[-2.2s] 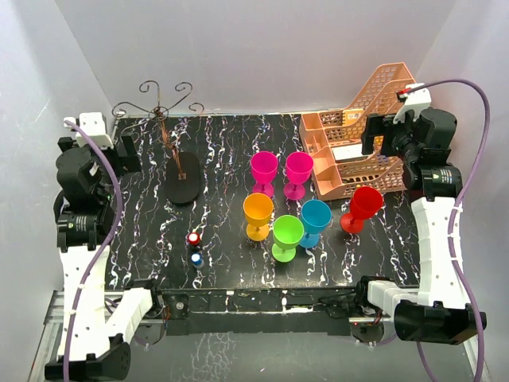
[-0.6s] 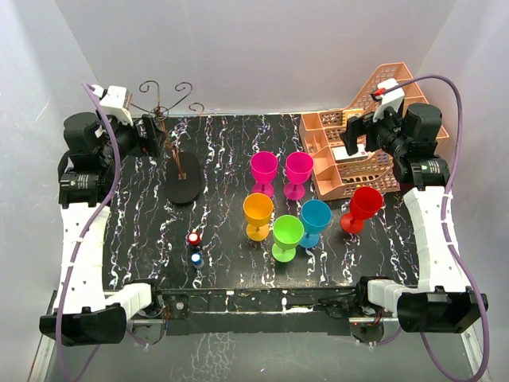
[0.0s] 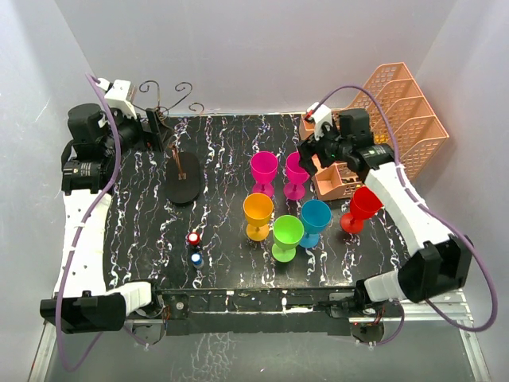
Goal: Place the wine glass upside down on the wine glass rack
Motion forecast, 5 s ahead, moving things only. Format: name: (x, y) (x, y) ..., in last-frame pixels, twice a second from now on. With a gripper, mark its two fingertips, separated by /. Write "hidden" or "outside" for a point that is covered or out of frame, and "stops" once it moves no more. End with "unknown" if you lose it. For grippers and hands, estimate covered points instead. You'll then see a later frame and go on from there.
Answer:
magenta wine glass: (297, 174) (297, 174) (297, 170) (289, 133) (278, 88) (261, 86) (257, 94) (256, 96) (255, 100) (231, 95) (166, 75)
robot's left gripper: (148, 125)/(173, 129) (148, 122)/(173, 126) (147, 121)/(173, 126) (145, 114)/(173, 119) (170, 100)/(193, 104) (213, 108)/(225, 106) (221, 106)/(225, 105) (221, 105)/(224, 105) (223, 107)/(224, 106) (217, 106)/(217, 106) (148, 72)/(149, 72)
robot's right gripper: (299, 163)/(318, 147) (306, 159)/(318, 153) (308, 155)/(309, 154) (310, 123)/(312, 122) (306, 60)/(308, 59) (283, 70)/(284, 69) (278, 77)/(279, 76) (278, 76)/(279, 76) (277, 78)/(278, 77) (271, 92)/(282, 82) (284, 87)/(305, 70)

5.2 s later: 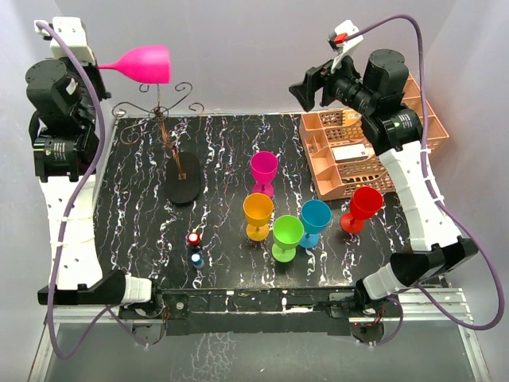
magenta wine glass: (135, 65) (110, 76) (112, 91) (128, 100) (141, 105) (152, 110) (159, 108) (162, 102) stops
robot's left gripper: (90, 65)/(92, 65) (53, 56)/(54, 56) (92, 80)/(93, 81) (111, 82)/(112, 83) (122, 85)/(123, 86) (138, 86)/(139, 87) (147, 85)/(147, 86) (148, 78)/(149, 79) (145, 76)/(146, 77) stops
robot's right gripper: (290, 87)/(313, 71) (304, 118)/(326, 106) (310, 122)/(331, 110) (309, 127)/(329, 116) (308, 130)/(327, 118) (308, 132)/(327, 121) stops

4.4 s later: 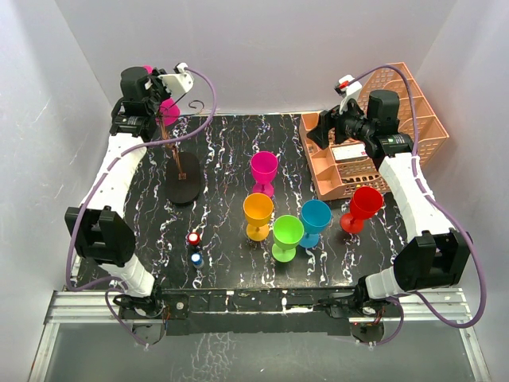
magenta wine glass: (162, 99) (159, 100) (158, 107) (155, 113) (154, 116) (155, 114) (151, 111) (148, 109) (150, 110) stops
robot's left gripper: (144, 78)/(145, 78) (142, 78)/(143, 79) (142, 82)/(142, 83) (141, 88)/(143, 90) (137, 86)/(142, 92) (129, 79)/(140, 93) (120, 78)/(140, 91) (112, 84)/(143, 92) (121, 97)/(152, 104) (122, 99)/(153, 107) (123, 101)/(153, 109)
robot's right gripper: (308, 133)/(327, 122) (308, 134)/(326, 123) (307, 134)/(326, 122) (307, 134)/(326, 122) (307, 135)/(326, 123) (307, 135)/(325, 123) (302, 139)/(318, 129) (280, 147)/(291, 140) (272, 154)/(280, 149) (271, 157)/(278, 152) (269, 158)/(276, 152)

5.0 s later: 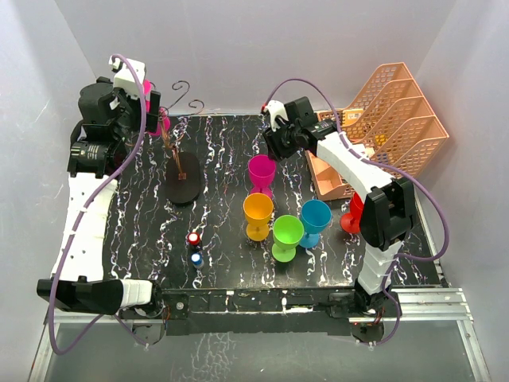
magenta wine glass: (262, 175) (267, 171) (272, 167) (270, 165) (269, 164) (273, 159) (278, 154) (280, 135) (278, 94) (271, 77) (264, 84)
robot's left gripper: (123, 101)/(153, 109) (125, 103)/(155, 111) (127, 104)/(157, 113) (128, 105)/(157, 113) (125, 106)/(155, 115) (125, 106)/(155, 115) (125, 106)/(155, 115) (127, 106)/(158, 115) (168, 89)/(192, 95) (215, 94)/(231, 95) (222, 94)/(230, 93)
robot's right gripper: (269, 158)/(276, 152) (267, 149)/(274, 143) (262, 156)/(272, 146) (255, 173)/(269, 155) (248, 171)/(262, 152) (258, 164)/(268, 151) (272, 140)/(274, 137) (285, 122)/(286, 121) (306, 68)/(308, 67) (285, 62)/(287, 61) (277, 69)/(278, 68)

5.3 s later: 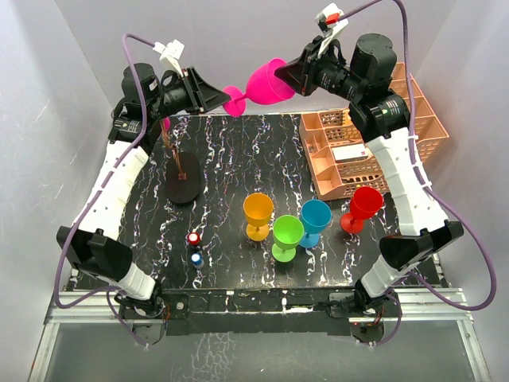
magenta wine glass: (262, 85) (259, 91) (243, 93) (193, 70) (146, 46) (142, 44) (159, 51) (168, 65) (176, 81) (180, 91) (182, 98)
robot's left gripper: (226, 97)/(230, 97) (229, 100)/(229, 100) (212, 96)/(212, 96) (152, 70)/(154, 70) (95, 40)/(96, 40) (104, 32)/(106, 33) (131, 35)/(132, 35) (159, 51)/(160, 52) (167, 62)/(167, 63) (169, 71)/(169, 72) (176, 78)/(176, 79)
robot's right gripper: (276, 70)/(278, 69) (274, 74)/(275, 72) (271, 83)/(290, 68) (283, 88)/(307, 72) (317, 126)/(338, 120) (325, 127)/(346, 120) (325, 131)/(344, 123) (325, 132)/(344, 124) stops

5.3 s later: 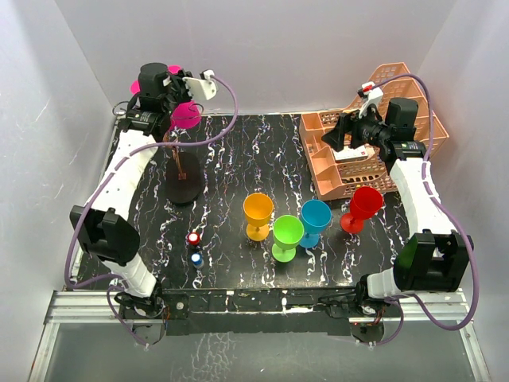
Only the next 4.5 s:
magenta wine glass: (183, 102) (183, 109) (187, 113) (187, 115) (188, 120) (189, 119) (198, 120) (201, 116) (204, 109) (203, 106)
robot's left gripper: (172, 76)/(172, 77) (174, 84)/(174, 85) (179, 87)/(180, 88) (179, 90)/(179, 91) (178, 95)/(179, 96) (179, 94)/(179, 95) (187, 95)/(187, 96) (190, 92)/(190, 93) (193, 85)/(193, 86) (190, 82)/(190, 82)

